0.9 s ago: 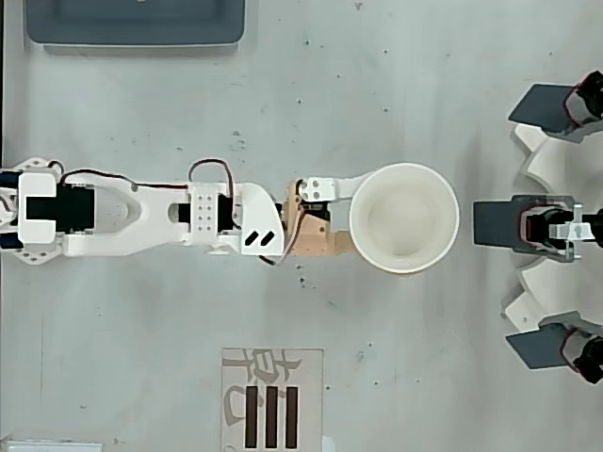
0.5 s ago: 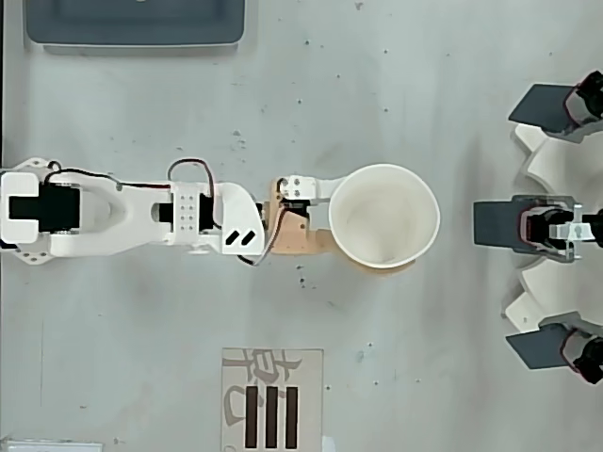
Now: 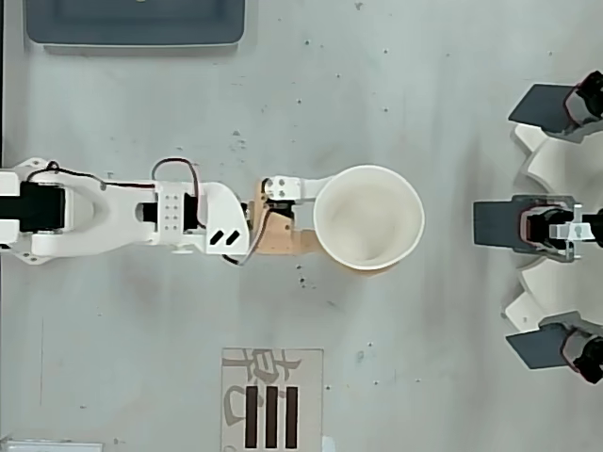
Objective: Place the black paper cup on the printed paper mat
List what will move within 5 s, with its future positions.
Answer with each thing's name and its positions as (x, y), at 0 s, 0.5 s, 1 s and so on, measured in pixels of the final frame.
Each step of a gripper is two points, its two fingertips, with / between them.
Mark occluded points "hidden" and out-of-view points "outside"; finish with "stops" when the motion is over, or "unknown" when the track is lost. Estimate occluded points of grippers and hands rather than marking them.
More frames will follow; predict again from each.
black paper cup with white interior: (367, 219) (326, 218) (294, 227) (267, 255) (248, 312) (239, 364) (249, 403) (258, 426) (263, 437) stops
gripper: (365, 216)/(365, 216) (325, 215)/(325, 215) (287, 218)/(287, 218) (269, 249)/(270, 248) (252, 306)/(253, 305) (244, 355)/(245, 354) (255, 400)/(256, 399) (262, 426)/(263, 425) (267, 438)/(268, 436) stops

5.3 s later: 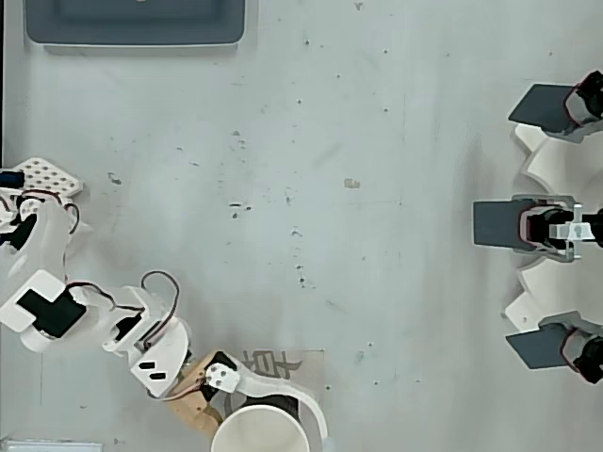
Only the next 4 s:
gripper: (263, 449)/(267, 438) (256, 442)/(264, 419) (216, 442)/(228, 413) (188, 416)/(203, 388) (189, 395)/(212, 375) (239, 304)/(260, 294) (290, 226)/(299, 222) (361, 203)/(365, 201) (396, 203)/(397, 202)

